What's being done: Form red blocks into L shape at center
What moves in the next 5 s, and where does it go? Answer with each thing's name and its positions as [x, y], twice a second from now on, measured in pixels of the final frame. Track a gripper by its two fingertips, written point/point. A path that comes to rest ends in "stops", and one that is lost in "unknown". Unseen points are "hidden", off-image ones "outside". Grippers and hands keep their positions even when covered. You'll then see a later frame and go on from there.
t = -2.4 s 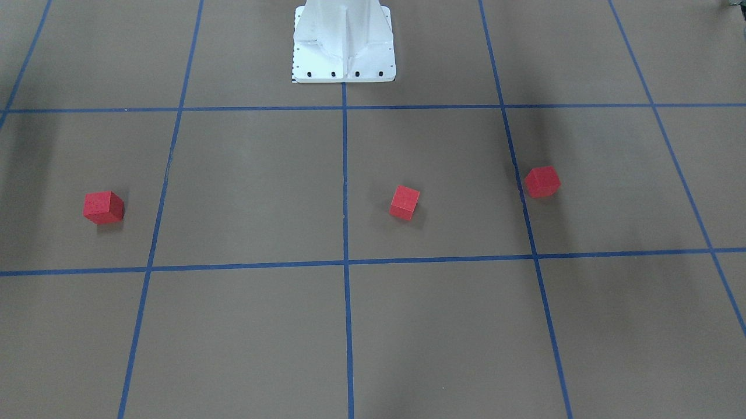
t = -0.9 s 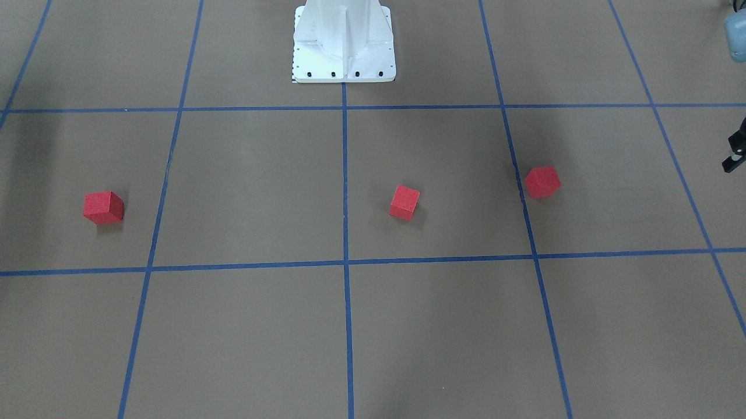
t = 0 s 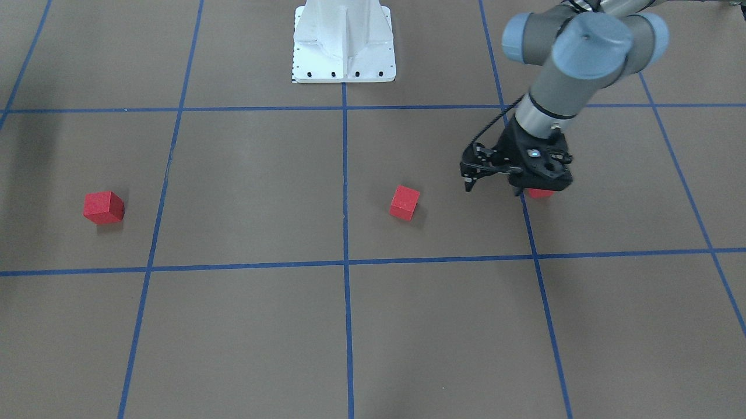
red block: [404, 203] [404, 203] [404, 203] [404, 203] [404, 203] [397, 204] [372, 213] [353, 220] [350, 222] stops
robot's left gripper: [500, 192]/[456, 186] [434, 188]/[393, 174] [418, 201]/[379, 186] [421, 208]/[383, 195] [419, 208]/[384, 196] [408, 206]/[385, 199] [375, 210]/[351, 207] [365, 225]/[340, 223] [363, 227]/[338, 226] stops

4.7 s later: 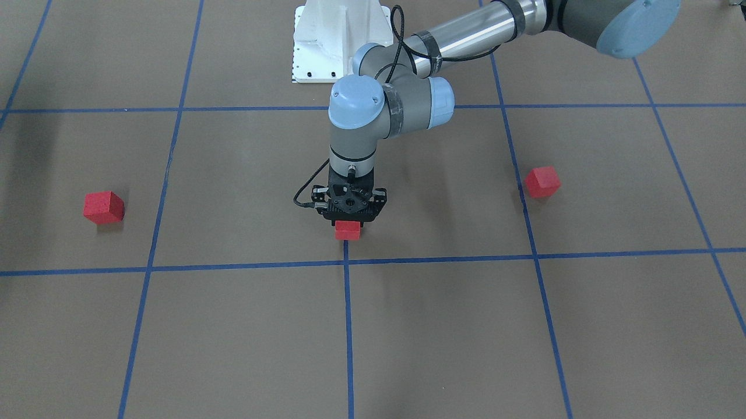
red block: [104, 207] [104, 207] [104, 207] [104, 207] [104, 207] [108, 207] [117, 207] [126, 206] [198, 188] [283, 172] [343, 176]
robot's left gripper: [359, 226]/[335, 224] [363, 224]/[330, 223] [367, 224]/[323, 223] [447, 235]/[399, 235] [488, 234]/[440, 233] [490, 236]/[442, 235] [491, 236]/[443, 235] [497, 236]/[451, 236] [541, 241]/[495, 239] [631, 240]/[584, 236] [660, 236]/[613, 231]
robot's right gripper: outside outside outside [67, 194]/[19, 207] [109, 198]/[64, 210] [120, 199]/[77, 210] [126, 200]/[90, 209] [133, 201]/[107, 208] [228, 181]/[201, 187] [353, 154]/[326, 156] [378, 171]/[353, 171]

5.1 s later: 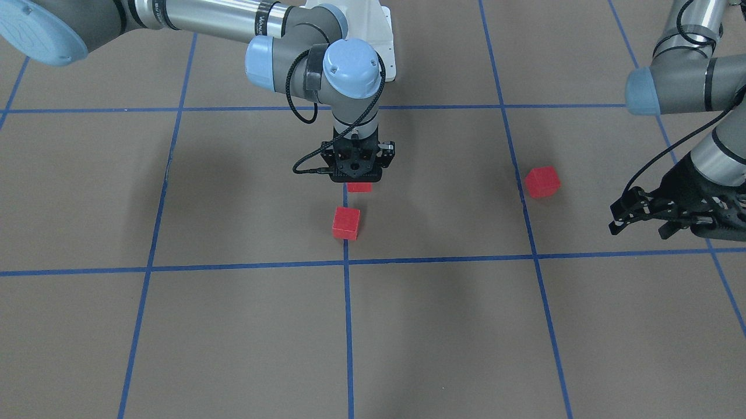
red block: [360, 177] [356, 187] [352, 197] [349, 203] [347, 206] [344, 209] stops
robot's left gripper: [660, 236]/[614, 231] [660, 236]/[614, 231] [660, 236]/[613, 231] [660, 236]/[613, 232] [660, 236]/[613, 232] [659, 236]/[613, 232] [659, 236]/[613, 231] [658, 234]/[613, 231] [631, 209]/[590, 209] [576, 194]/[538, 194] [570, 185]/[533, 186]
robot's right gripper: [375, 175]/[351, 175] [367, 186]/[344, 186] [365, 197]/[341, 197] [365, 203]/[342, 203] [362, 205]/[338, 206] [359, 207]/[335, 207] [362, 209]/[329, 210] [367, 210]/[325, 212] [344, 221]/[299, 223] [310, 234]/[263, 237] [304, 237]/[256, 240]

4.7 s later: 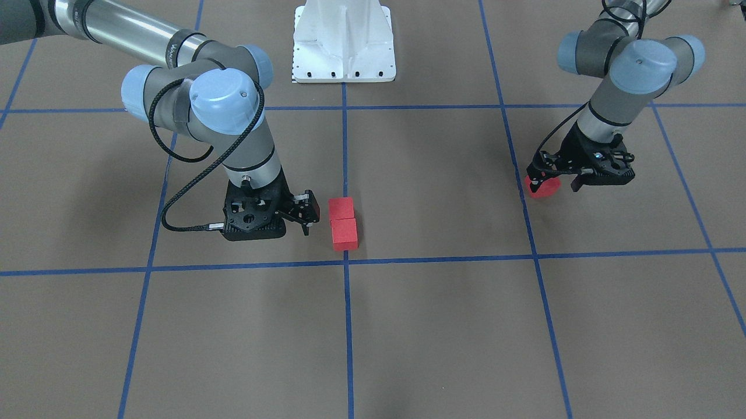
red block: [541, 182] [541, 182] [541, 182] [540, 186] [528, 199] [475, 229] [431, 235] [412, 236] [394, 236] [377, 236] [373, 234]
robot's left gripper: [571, 189]/[533, 189] [567, 183]/[530, 184] [557, 183]/[528, 184] [561, 185]/[540, 187] [542, 195]/[520, 204] [483, 221]/[473, 241] [432, 224]/[428, 247] [412, 227]/[413, 250] [390, 233]/[391, 257] [380, 227]/[380, 249] [374, 223]/[374, 246]
robot's right gripper: [305, 236]/[258, 239] [303, 237]/[256, 239] [301, 237]/[254, 240] [299, 237]/[252, 240] [276, 235]/[229, 241] [214, 231]/[165, 241] [207, 221]/[159, 231] [217, 216]/[170, 227] stops

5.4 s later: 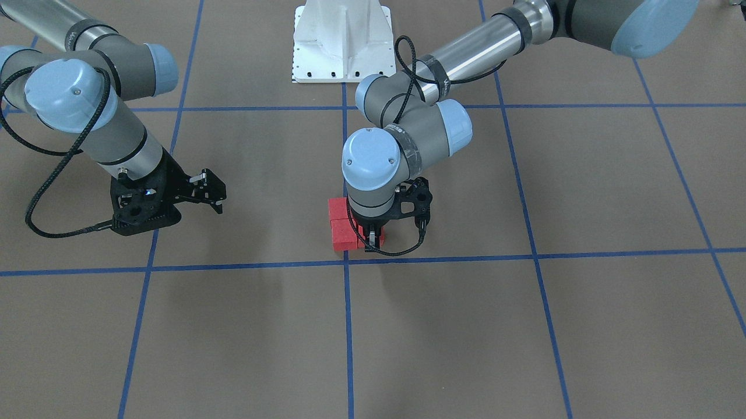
robot's left gripper: [372, 221]/[371, 246] [372, 212]/[371, 251] [405, 210]/[395, 251] [492, 199]/[468, 231] [607, 191]/[566, 206] [742, 177]/[691, 180] outside outside outside stops
robot's right gripper: [221, 213]/[174, 224] [221, 213]/[174, 224] [213, 212]/[166, 223] [178, 217]/[130, 226] [82, 229]/[30, 235] outside outside outside outside outside outside

